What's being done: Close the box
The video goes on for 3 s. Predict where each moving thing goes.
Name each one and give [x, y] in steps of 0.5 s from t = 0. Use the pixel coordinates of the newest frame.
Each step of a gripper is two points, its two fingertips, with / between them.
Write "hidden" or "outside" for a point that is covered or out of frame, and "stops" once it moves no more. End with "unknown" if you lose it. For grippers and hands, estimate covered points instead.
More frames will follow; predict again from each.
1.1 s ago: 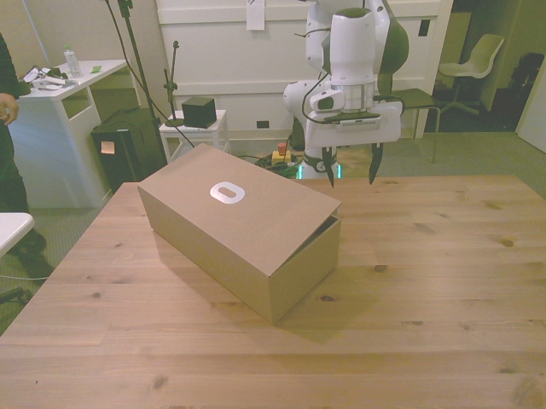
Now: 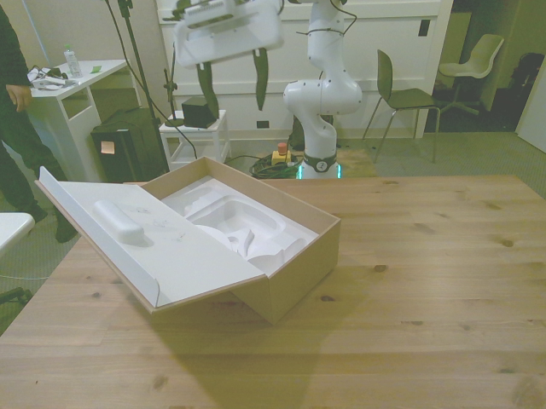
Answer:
brown cardboard box with hinged lid: [205, 239] [205, 239] [205, 239] [205, 239] [205, 239] [211, 235] [218, 228]
robot gripper: [215, 118]/[260, 111] [130, 104]/[168, 95] [48, 121]/[77, 112] [0, 167]/[20, 164] [11, 205]/[33, 205] [37, 208]/[64, 208] [52, 195]/[86, 193]

